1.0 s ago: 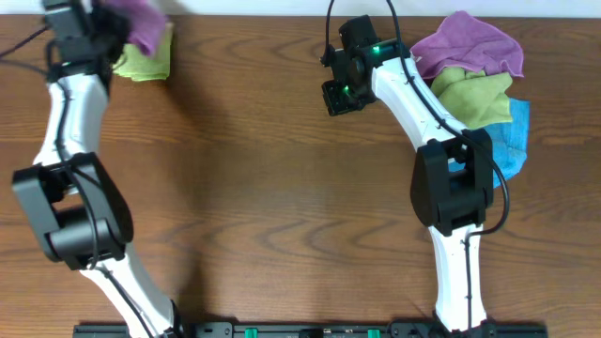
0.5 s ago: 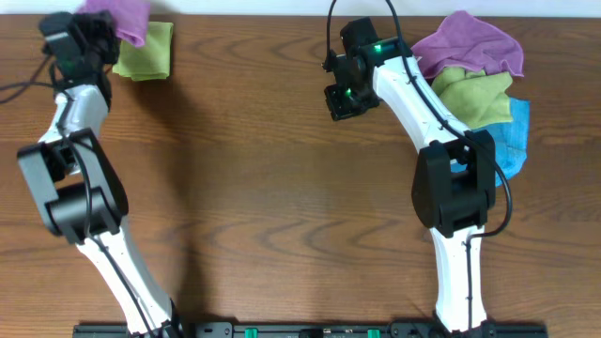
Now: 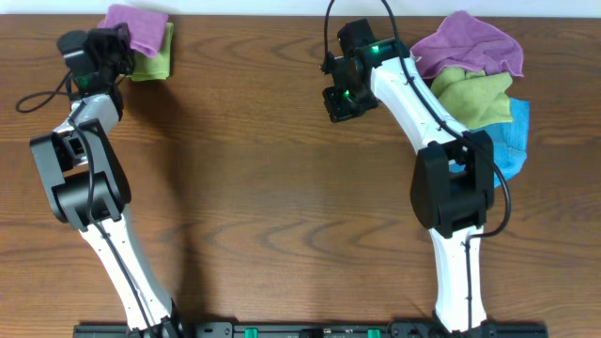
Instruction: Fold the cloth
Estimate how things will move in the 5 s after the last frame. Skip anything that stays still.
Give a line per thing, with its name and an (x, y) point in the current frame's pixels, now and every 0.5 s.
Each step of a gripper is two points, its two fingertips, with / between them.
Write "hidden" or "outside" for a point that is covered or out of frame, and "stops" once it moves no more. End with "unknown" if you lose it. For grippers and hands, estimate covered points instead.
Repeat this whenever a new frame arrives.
folded purple cloth: (134, 29) (144, 41) (148, 46) stops
robot's left gripper: (125, 28)/(124, 28) (138, 46)/(127, 12) (143, 57)/(135, 21) (103, 61)/(96, 20) (106, 58)/(143, 33) (132, 137)/(193, 135) (148, 198)/(202, 192) (148, 202)/(202, 195) (123, 209)/(181, 208) (148, 212)/(197, 213) (155, 211)/(202, 212)
robot's right gripper: (334, 116)/(334, 116) (335, 116)/(335, 116) (336, 118)/(336, 118) (331, 119)/(331, 119) (345, 79)/(384, 63) (421, 132)/(491, 107) (435, 219)/(497, 199) (436, 228)/(498, 208) stops

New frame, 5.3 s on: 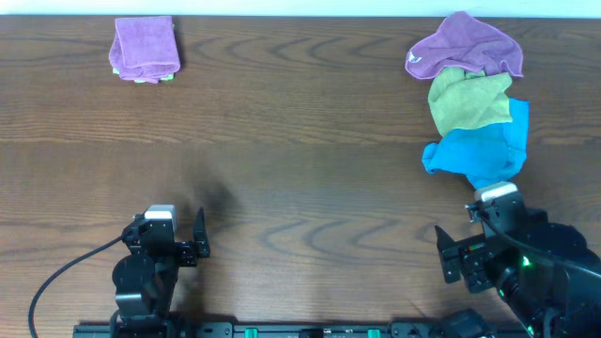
robot's right gripper: (436, 228)/(498, 208) (436, 228)/(498, 208) (436, 228)/(498, 208) (454, 235)/(521, 224) (421, 233)/(476, 221) (418, 236)/(470, 225) (410, 243)/(458, 232) (406, 247)/(454, 236) stops

